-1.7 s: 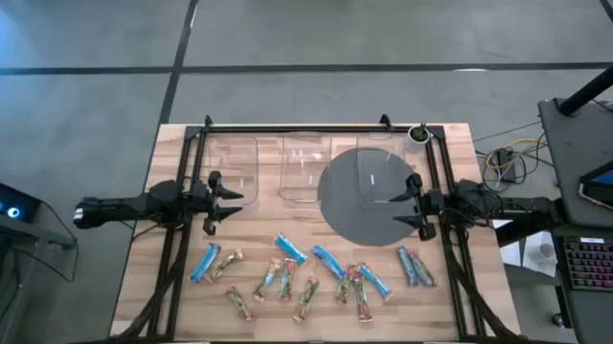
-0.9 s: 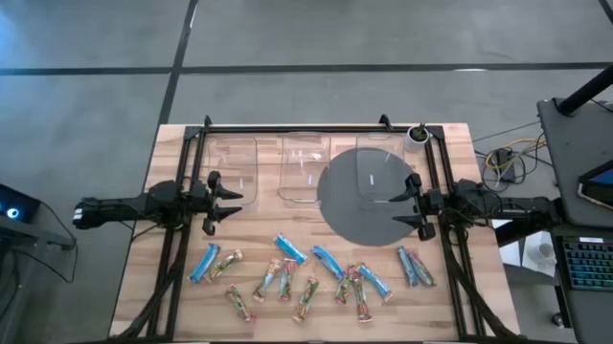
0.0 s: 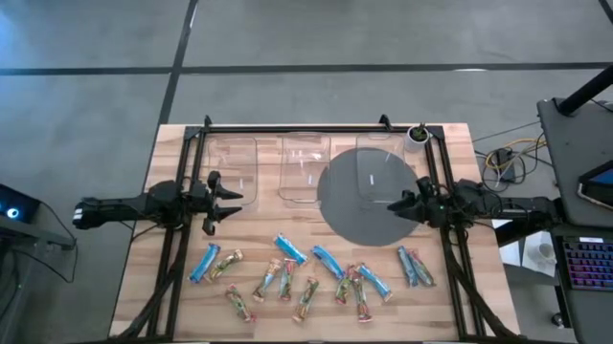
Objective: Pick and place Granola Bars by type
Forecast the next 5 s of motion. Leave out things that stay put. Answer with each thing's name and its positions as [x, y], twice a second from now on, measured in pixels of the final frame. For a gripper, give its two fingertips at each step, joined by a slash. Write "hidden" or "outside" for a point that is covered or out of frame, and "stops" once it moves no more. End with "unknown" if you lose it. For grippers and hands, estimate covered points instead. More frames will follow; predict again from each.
green and silver granola bar: [421, 268] [421, 268] [421, 268] [421, 268] [421, 268] [421, 270] [421, 270] [399, 221] hidden [371, 165] [371, 165]
robot's right gripper: [393, 212]/[388, 209] [402, 177]/[394, 179] [384, 226]/[386, 228] [416, 259]/[428, 254] [416, 272]/[427, 265] [415, 271]/[426, 265] [412, 265]/[413, 265] [393, 193]/[394, 193] [391, 164]/[396, 163] [392, 198]/[402, 190] [407, 256]/[417, 249]

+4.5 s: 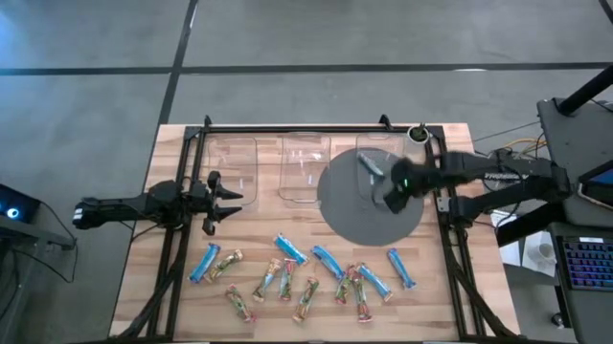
blue granola bar: [401, 268] [401, 268] [400, 268] [386, 261] [350, 203] [324, 169] [311, 171] [301, 172] stops
robot's left gripper: [244, 199]/[243, 208] [244, 199]/[243, 208] [244, 199]/[243, 208] [244, 199]/[243, 208] [244, 199]/[243, 208] [244, 199]/[243, 208] [242, 188]/[241, 193] [238, 185]/[233, 185] [233, 207]/[235, 210] [233, 247]/[236, 254] [227, 263]/[231, 269]
robot's right gripper: [392, 198]/[402, 190] [407, 256]/[417, 249] [395, 272]/[406, 263] [388, 269]/[389, 268] [342, 202]/[344, 201] [309, 164]/[314, 162] [299, 162]/[308, 155] [301, 171]/[310, 163] [299, 182]/[307, 173] stops

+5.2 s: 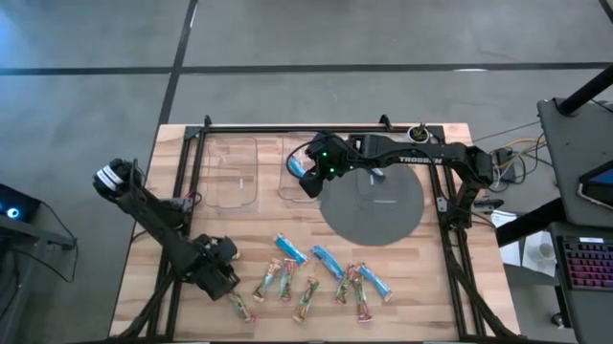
green, gold and blue granola bar: [222, 265] [222, 265] [222, 265] hidden [226, 253] [228, 187] hidden [242, 176] stops
robot's left gripper: [225, 262]/[229, 269] [219, 257]/[224, 264] [223, 260]/[229, 268] [221, 260]/[226, 267] [232, 258]/[233, 259] [232, 174]/[234, 174] [237, 166]/[243, 168] [249, 201]/[253, 207] [236, 244]/[240, 250] [216, 256]/[223, 261] [202, 246]/[209, 250]
robot's right gripper: [302, 181]/[310, 172] [302, 182]/[310, 173] [302, 182]/[311, 173] [302, 182]/[311, 173] [303, 182]/[310, 173] [303, 182]/[310, 173] [306, 187]/[313, 177] [308, 195]/[314, 184] [321, 214]/[327, 202] [323, 217]/[329, 205] [326, 222]/[331, 210]

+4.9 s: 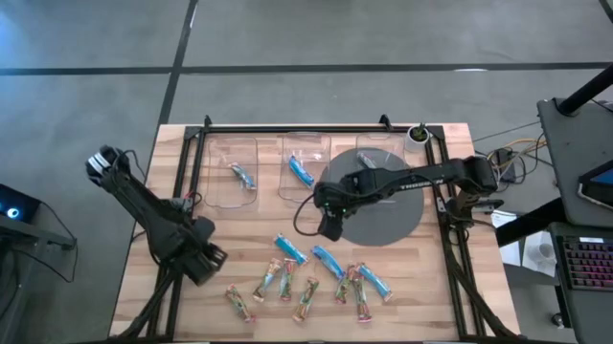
blue granola bar: hidden hidden hidden [204, 263] [207, 263] [223, 261] [247, 229] [278, 181] [299, 170] [307, 169] [322, 173]
robot's left gripper: [202, 246]/[210, 251] [201, 243]/[208, 248] [201, 243]/[208, 248] [204, 258]/[211, 262] [201, 257]/[208, 261] [215, 261]/[216, 262] [249, 222]/[249, 222] [281, 172]/[281, 172] [303, 165]/[304, 165] [303, 163]/[308, 166] [278, 176]/[282, 180]
robot's right gripper: [326, 222]/[331, 210] [325, 221]/[331, 210] [320, 219]/[326, 208] [319, 218]/[326, 206] [321, 217]/[327, 206] [317, 217]/[323, 207] [312, 202]/[319, 191] [318, 195]/[326, 185] [319, 192]/[328, 182] [325, 193]/[333, 182] [331, 202]/[339, 192]

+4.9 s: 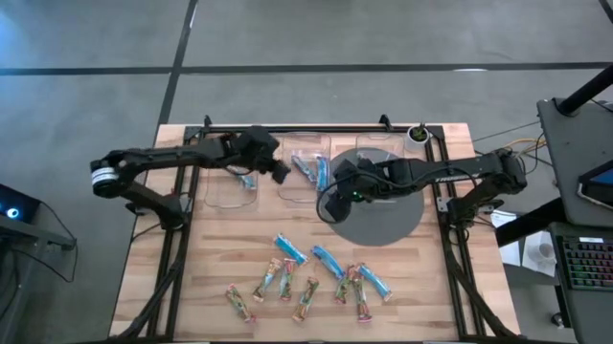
red and green granola bar: [361, 299] [361, 299] [361, 299] [361, 299] [360, 300] hidden hidden [386, 167] [391, 171] stops
robot's left gripper: [284, 166]/[289, 170] [264, 194]/[268, 199] [261, 203]/[265, 209] [263, 205]/[267, 210] [263, 208]/[267, 212] stops
robot's right gripper: [330, 196]/[339, 186] [349, 243]/[357, 234] [356, 281]/[367, 275] [357, 294]/[368, 289] [349, 299]/[361, 293] [362, 294]/[365, 292] [374, 219]/[375, 219] [391, 160]/[392, 160] [378, 170]/[386, 167] [362, 201]/[369, 190] [353, 241]/[357, 228]

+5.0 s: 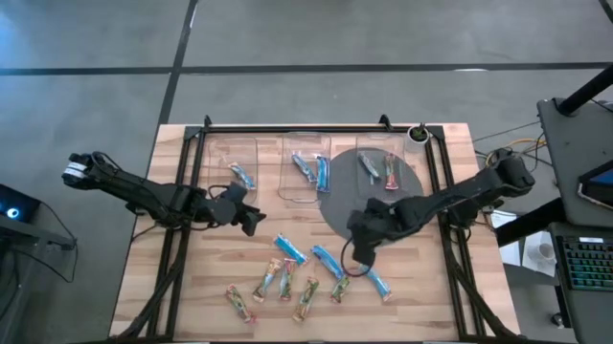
robot's left gripper: [260, 210]/[265, 214] [256, 214]/[260, 218] [247, 247]/[249, 254] [232, 276]/[231, 285] [240, 266]/[243, 273] [230, 267]/[232, 274] [234, 255]/[237, 262] [235, 253]/[238, 261] [244, 259]/[247, 266] [254, 274]/[259, 280] [260, 279]/[267, 286]
robot's right gripper: [353, 241]/[357, 228] [347, 255]/[352, 243] [351, 254]/[355, 242] [353, 254]/[357, 241] [352, 251]/[355, 238] [352, 251]/[355, 238] [351, 249]/[355, 236] [341, 253]/[346, 241] [342, 252]/[349, 241] [362, 262]/[367, 249] [368, 265]/[372, 252]

